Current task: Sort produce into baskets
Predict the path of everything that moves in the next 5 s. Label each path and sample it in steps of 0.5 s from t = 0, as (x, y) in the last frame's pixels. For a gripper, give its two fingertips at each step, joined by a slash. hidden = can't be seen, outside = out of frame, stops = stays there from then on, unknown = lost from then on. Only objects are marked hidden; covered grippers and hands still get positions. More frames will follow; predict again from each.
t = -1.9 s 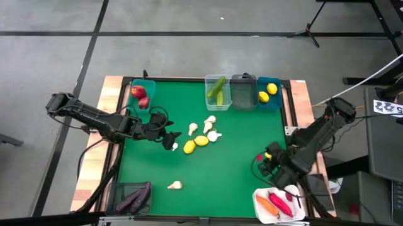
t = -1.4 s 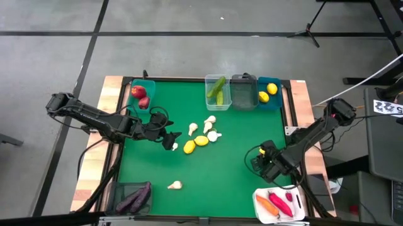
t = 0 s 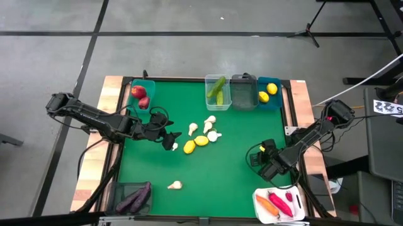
small red pepper: hidden hidden (279, 202) hidden hidden hidden (282, 193) stops
robot's right gripper: (259, 156)/(263, 156) (258, 161)/(261, 161) (261, 184)/(263, 182) (283, 201)/(286, 199) (281, 201)/(288, 197) (253, 187)/(258, 181) (224, 158)/(225, 148) (214, 147)/(215, 133) (212, 142)/(214, 130) (212, 143)/(212, 134) (213, 144)/(213, 136)

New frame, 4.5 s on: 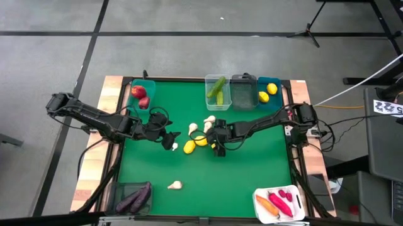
robot's right gripper: (212, 143)/(212, 134) (213, 144)/(213, 136) (222, 138)/(222, 129) (236, 94)/(241, 87) (237, 83)/(244, 79) (237, 88)/(244, 84) (235, 89)/(244, 84) (220, 96)/(225, 91) (215, 130)/(213, 119) (213, 134)/(212, 123) (211, 133)/(212, 122)

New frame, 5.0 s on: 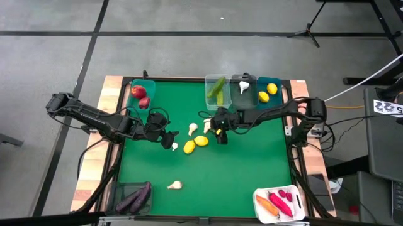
robot's left gripper: (171, 123)/(178, 132) (171, 123)/(179, 132) (171, 123)/(179, 132) (171, 123)/(179, 132) (171, 123)/(179, 132) (171, 123)/(178, 132) (171, 123)/(178, 132) (174, 128)/(180, 139) (175, 131)/(180, 143) (171, 151)/(172, 164) (154, 157)/(157, 169)
robot's right gripper: (211, 133)/(212, 122) (211, 134)/(212, 124) (212, 133)/(212, 127) (213, 130)/(214, 128) (220, 134)/(220, 132) (241, 172)/(240, 170) (260, 198)/(260, 196) (263, 188)/(264, 186) (269, 198)/(270, 196) (268, 202)/(270, 197) (267, 202)/(269, 196)

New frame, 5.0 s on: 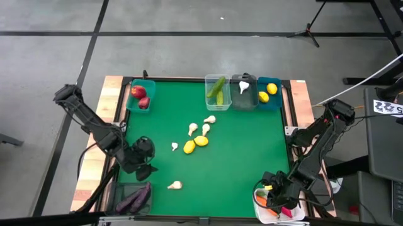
robot's left gripper: (154, 157)/(157, 169) (147, 168)/(152, 180) (146, 171)/(150, 183) (141, 177)/(145, 190) (139, 178)/(145, 191) (137, 179)/(143, 192) (149, 160)/(153, 175) (156, 145)/(161, 161) (156, 139)/(162, 155) (156, 138)/(162, 154) (158, 134)/(165, 150)
robot's right gripper: (267, 202)/(269, 196) (267, 201)/(269, 195) (266, 199)/(269, 193) (266, 197)/(268, 191) (266, 197)/(268, 191) (264, 196)/(267, 190) (235, 157)/(238, 150) (208, 145)/(209, 137) (201, 149)/(203, 134) (197, 142)/(200, 129) (198, 145)/(200, 133)

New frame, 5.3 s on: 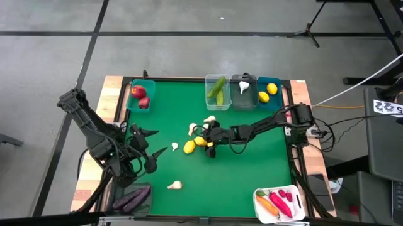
yellow lemon: (201, 141) (201, 138) (199, 139) (210, 128) (227, 115) (242, 102) (259, 93) (272, 91) hidden (272, 103) (273, 103)
robot's left gripper: (159, 132)/(167, 148) (155, 128)/(162, 143) (144, 123)/(149, 139) (147, 132)/(149, 147) (151, 160)/(144, 174) (152, 137)/(147, 148) (148, 134)/(141, 143) (152, 136)/(146, 143) (154, 138)/(149, 145) (156, 136)/(153, 144) (157, 136)/(154, 145)
robot's right gripper: (198, 146)/(201, 134) (198, 143)/(201, 135) (196, 144)/(197, 137) (206, 134)/(207, 126) (223, 121)/(225, 112) (236, 107)/(240, 99) (259, 90)/(266, 86) (275, 92)/(283, 92) (266, 93)/(276, 93) (236, 106)/(240, 101) (215, 142)/(215, 131)

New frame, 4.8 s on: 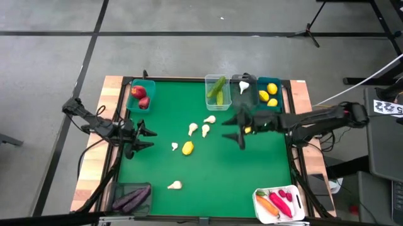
yellow lemon: (188, 148) (188, 148) (188, 148) (188, 147) (188, 146) (190, 146) (190, 146) (198, 134) (225, 102) hidden hidden
robot's right gripper: (221, 133)/(222, 123) (200, 148)/(199, 137) (188, 154)/(185, 142) (184, 157)/(182, 146) (185, 152)/(183, 142) (187, 152)/(186, 142) (188, 150)/(187, 143) (195, 140)/(194, 131) (228, 99)/(231, 91) (255, 88)/(262, 85) (264, 85)/(272, 85)

